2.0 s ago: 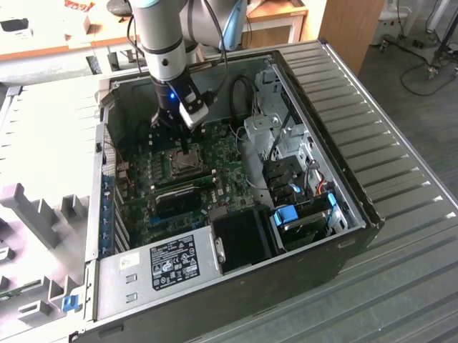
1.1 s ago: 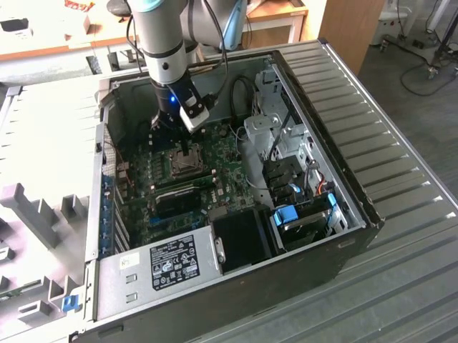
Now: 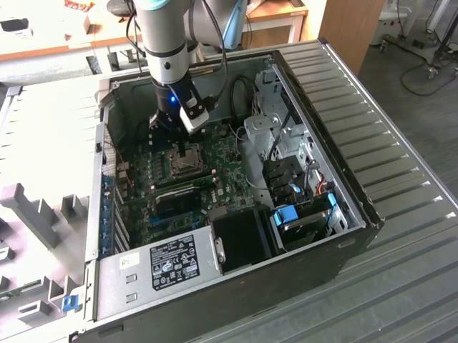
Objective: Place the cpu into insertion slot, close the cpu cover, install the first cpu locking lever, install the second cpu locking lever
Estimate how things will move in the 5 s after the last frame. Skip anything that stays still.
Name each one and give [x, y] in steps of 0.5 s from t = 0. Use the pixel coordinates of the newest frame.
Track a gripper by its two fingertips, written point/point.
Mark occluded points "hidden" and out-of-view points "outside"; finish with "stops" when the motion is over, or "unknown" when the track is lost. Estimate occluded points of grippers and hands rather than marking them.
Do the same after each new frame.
robot gripper: [181, 157]/[184, 156] [182, 157]/[185, 156] [183, 156]/[186, 156] [183, 156]/[186, 155] [183, 155]/[186, 154] [183, 155]/[186, 154] [183, 153]/[186, 152] [182, 150]/[185, 149] [182, 148]/[185, 148] stops

